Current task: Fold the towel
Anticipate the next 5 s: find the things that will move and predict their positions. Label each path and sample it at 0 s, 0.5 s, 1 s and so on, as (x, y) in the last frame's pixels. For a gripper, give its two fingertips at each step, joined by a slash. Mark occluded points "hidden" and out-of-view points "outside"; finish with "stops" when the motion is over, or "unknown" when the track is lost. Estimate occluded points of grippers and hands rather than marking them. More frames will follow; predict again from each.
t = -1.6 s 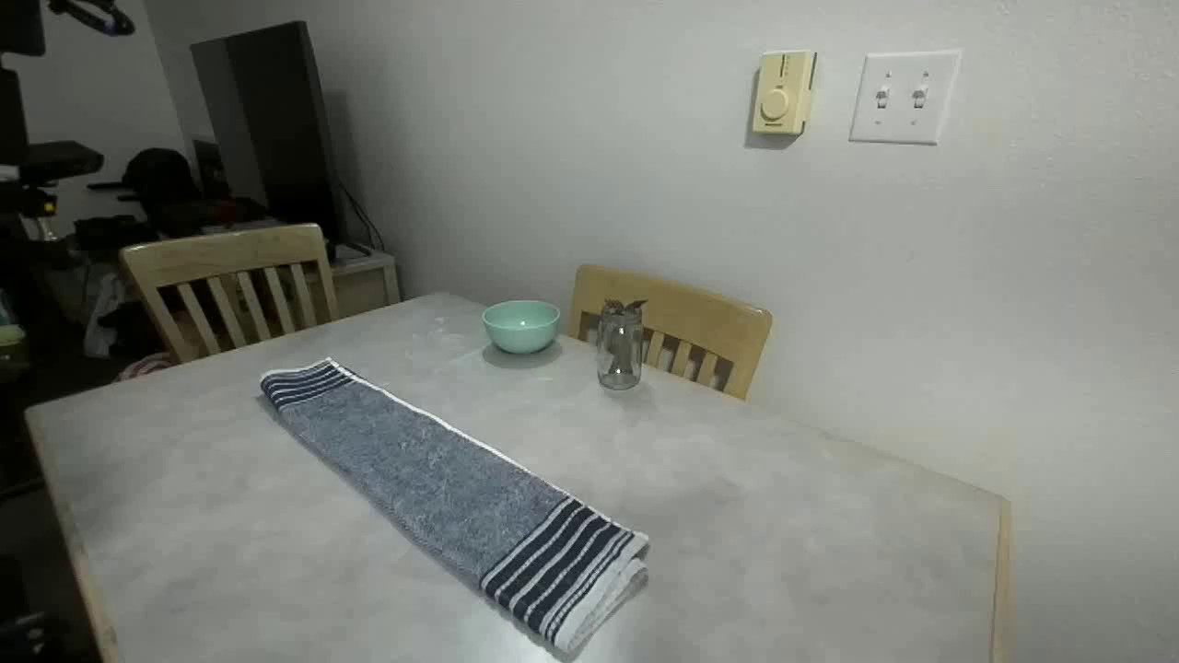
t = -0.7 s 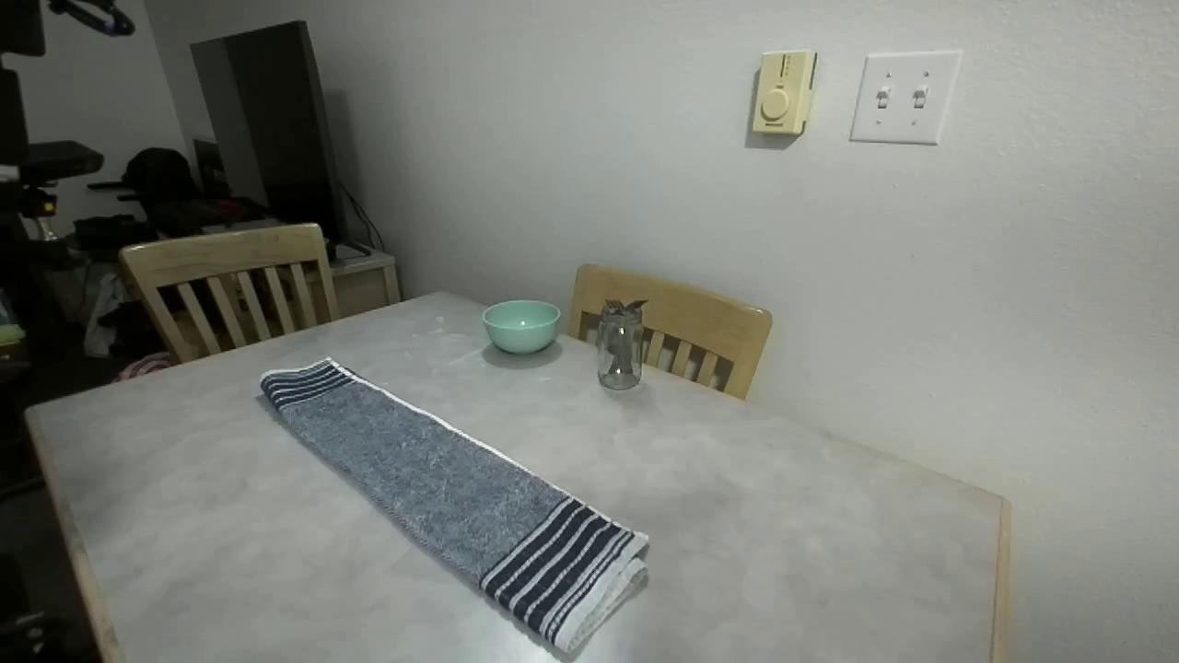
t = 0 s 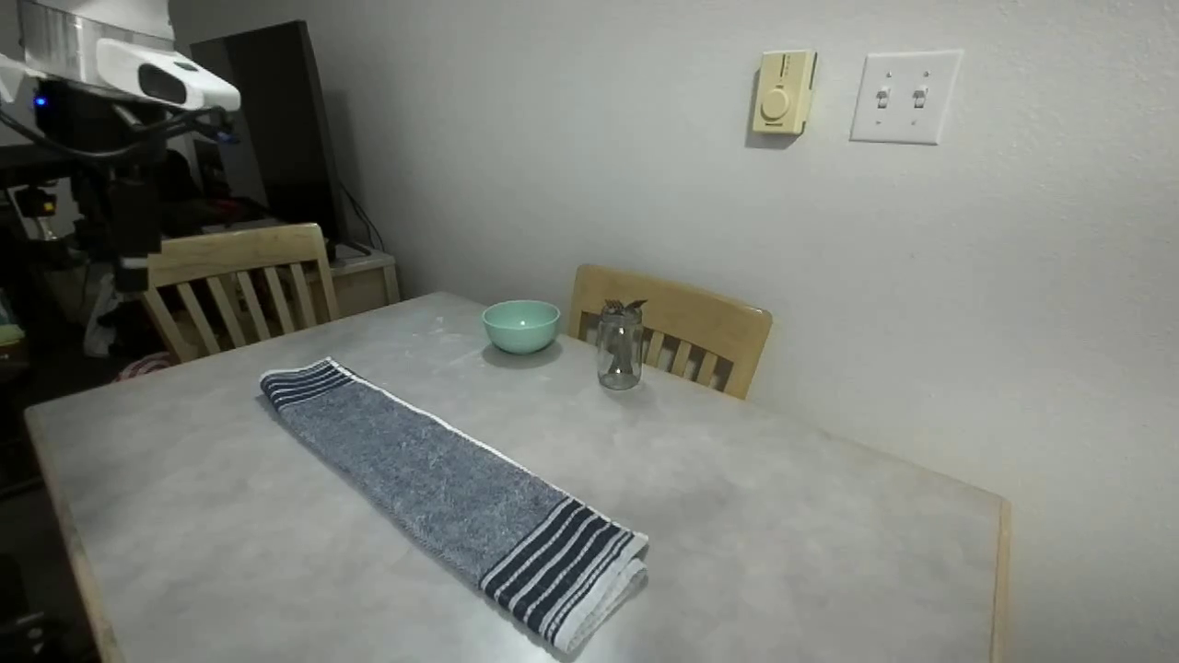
gripper: (138, 287)/(107, 253) (139, 279)/(109, 246) (222, 296)/(193, 264) (250, 294)/(219, 264) (275, 302)/(242, 278) (325, 297)/(290, 277) (328, 298)/(292, 278) (300, 321)/(271, 302) (310, 353)/(280, 334) (309, 358)/(279, 339) (313, 372)/(284, 354)

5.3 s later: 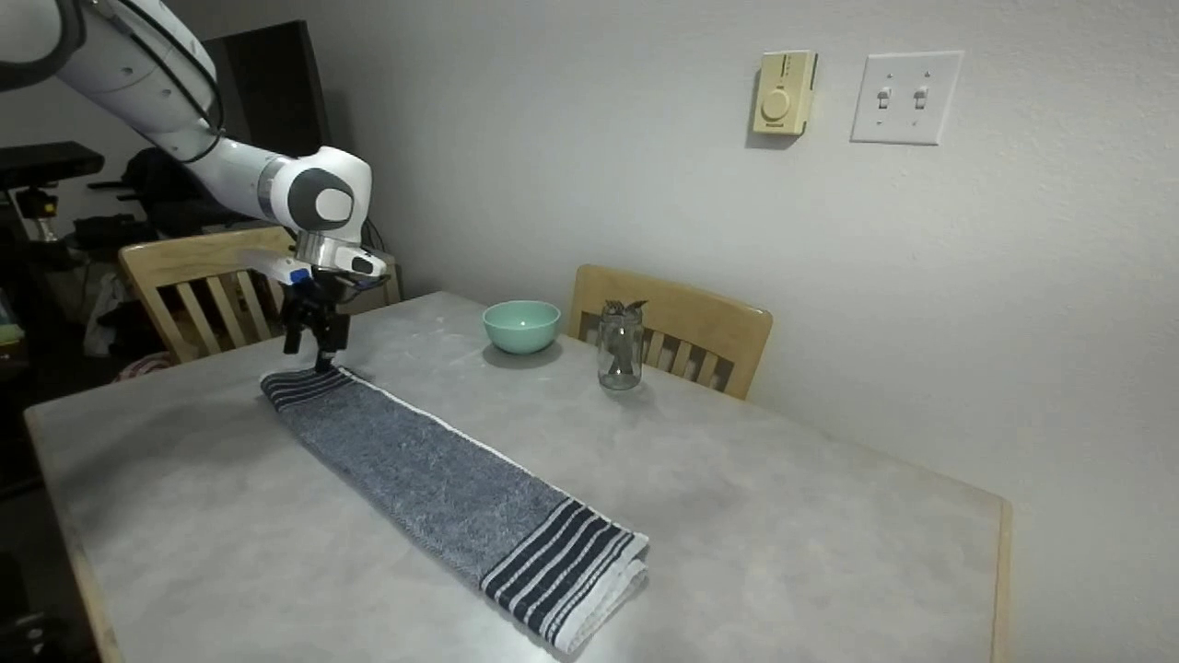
blue striped towel: (451, 497) (451, 497) (451, 497) (451, 497) (451, 497) (448, 494) (443, 487) (429, 473) (416, 460) (408, 449) (409, 444)
gripper: (323, 368)/(293, 352) (321, 375)/(290, 359) (317, 381)/(286, 366) (315, 385)/(285, 372) (317, 385)/(286, 371) (316, 386)/(294, 376) (309, 379)/(304, 377) (303, 349)/(300, 348) (294, 314)/(291, 313) (305, 292)/(302, 292) (313, 283)/(310, 283)

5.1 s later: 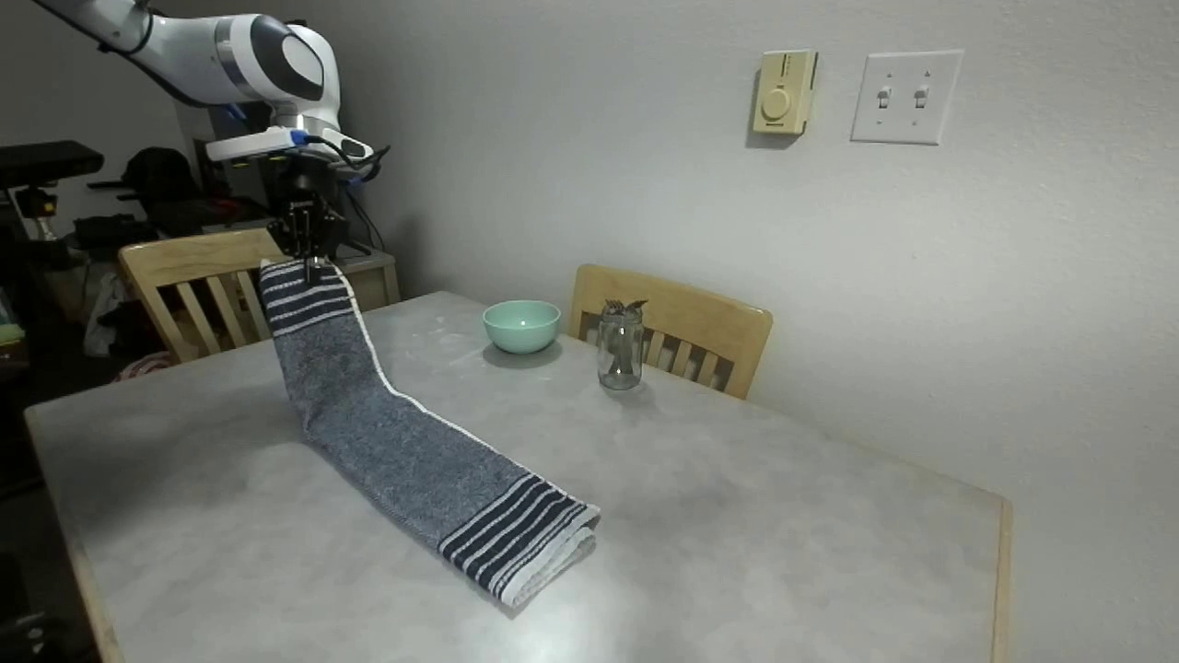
blue striped towel: (409, 444) (409, 440) (409, 440) (409, 440) (407, 440) (411, 437) (420, 431) (431, 433) (438, 443) (445, 454) (451, 468)
gripper: (314, 283)/(311, 283) (320, 277)/(317, 277) (317, 275)/(314, 276) (317, 275)/(314, 276) (313, 275)/(310, 276) (329, 273)/(326, 273) (361, 265)/(358, 265) (382, 274)/(379, 275) (398, 295)/(395, 295) (414, 313)/(411, 313) (427, 349)/(423, 348)

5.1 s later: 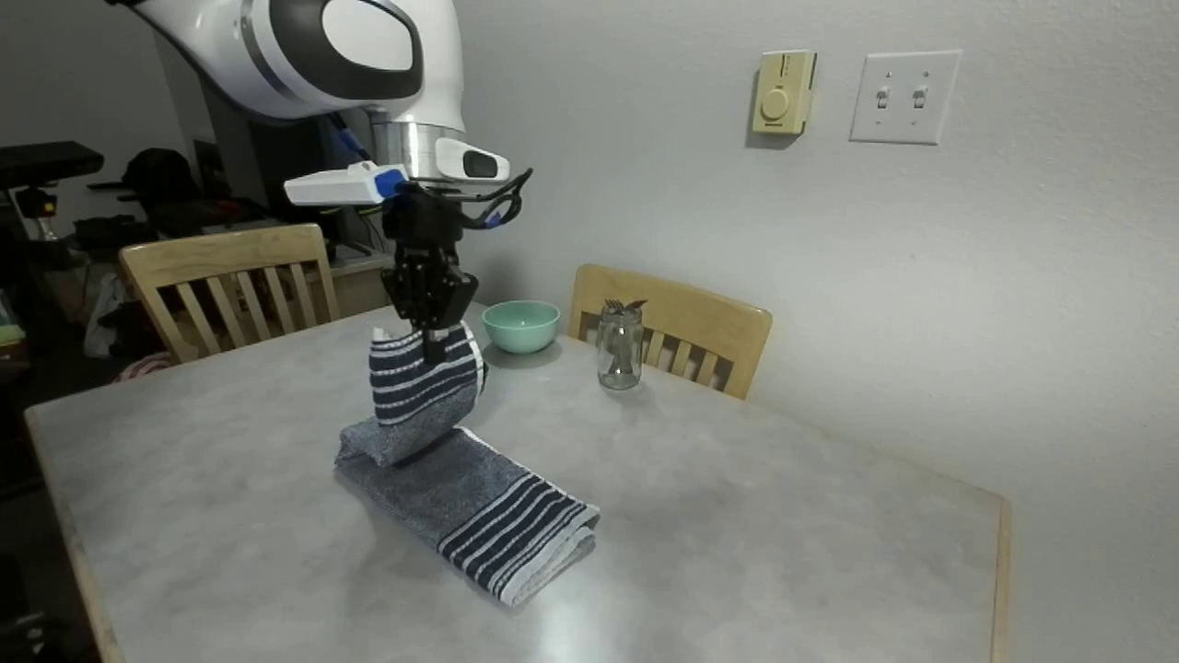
blue striped towel: (453, 471) (456, 476) (460, 481) (462, 485) (459, 485) (458, 487) (465, 492) (472, 499) stops
gripper: (436, 359)/(433, 358) (459, 393)/(455, 392) (464, 393)/(461, 392) (484, 378)/(481, 376) (487, 355)/(484, 352) (450, 357)/(447, 353) (484, 376)/(481, 372) (532, 409)/(505, 372) (521, 356)/(479, 300) (451, 379)/(438, 353) (431, 418)/(415, 389)

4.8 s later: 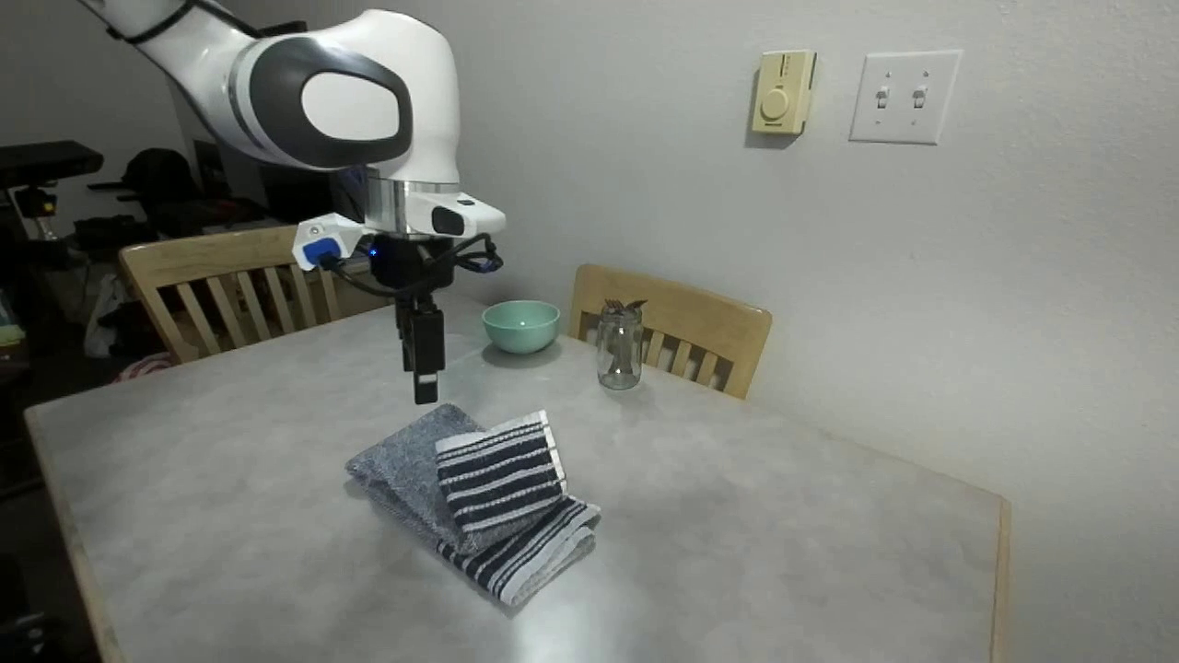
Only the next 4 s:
gripper: (430, 399)/(415, 370) (448, 444)/(430, 415) (466, 446)/(446, 420) (488, 452)/(471, 435) (499, 475)/(489, 464) (510, 469)/(512, 481) (499, 438)/(506, 463) (515, 383)/(523, 430) (483, 367)/(482, 400)

